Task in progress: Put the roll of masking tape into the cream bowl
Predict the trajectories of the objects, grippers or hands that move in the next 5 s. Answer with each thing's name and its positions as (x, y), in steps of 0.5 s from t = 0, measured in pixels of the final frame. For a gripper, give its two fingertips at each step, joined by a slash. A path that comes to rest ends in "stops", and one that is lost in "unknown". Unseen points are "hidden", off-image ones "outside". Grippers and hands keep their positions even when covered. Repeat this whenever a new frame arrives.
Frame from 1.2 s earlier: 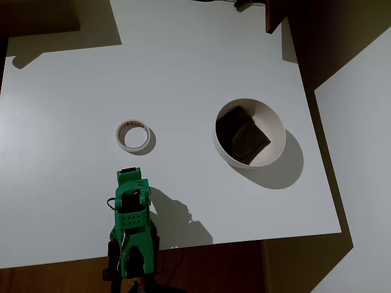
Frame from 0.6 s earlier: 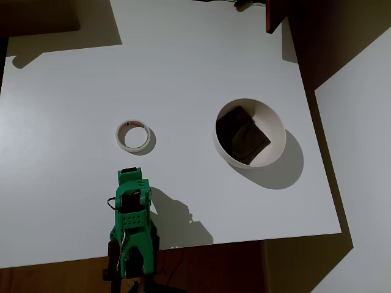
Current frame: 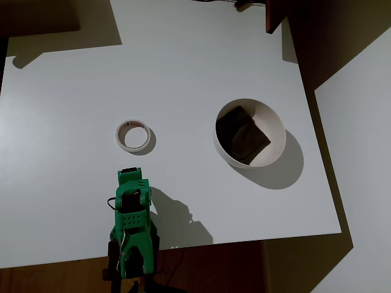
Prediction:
roll of masking tape: (133, 136) (133, 136) (133, 136) (133, 136) (133, 136) (133, 136) (133, 136) (134, 137) (132, 134) (149, 131) (170, 128)
gripper: (132, 173)/(132, 173) (132, 173)/(132, 173) (133, 173)/(133, 173) (136, 163)/(136, 163) (139, 154)/(140, 143) (139, 152)/(139, 139) (137, 155)/(137, 143) (136, 154)/(136, 150) (135, 152)/(135, 150) (135, 145)/(135, 143) (169, 145)/(170, 143)

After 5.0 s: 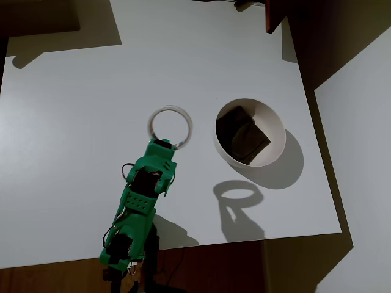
roll of masking tape: (170, 128) (230, 129) (259, 133) (254, 134) (250, 137) (249, 139) stops
gripper: (169, 145)/(170, 143) (219, 143)/(221, 142) (247, 145)/(250, 144) (248, 141)/(250, 139) (243, 144)/(246, 142) (245, 137)/(252, 132) (228, 123)/(228, 123) (177, 106)/(177, 106) (135, 137)/(135, 137) (128, 159)/(128, 159) (130, 172)/(130, 172)

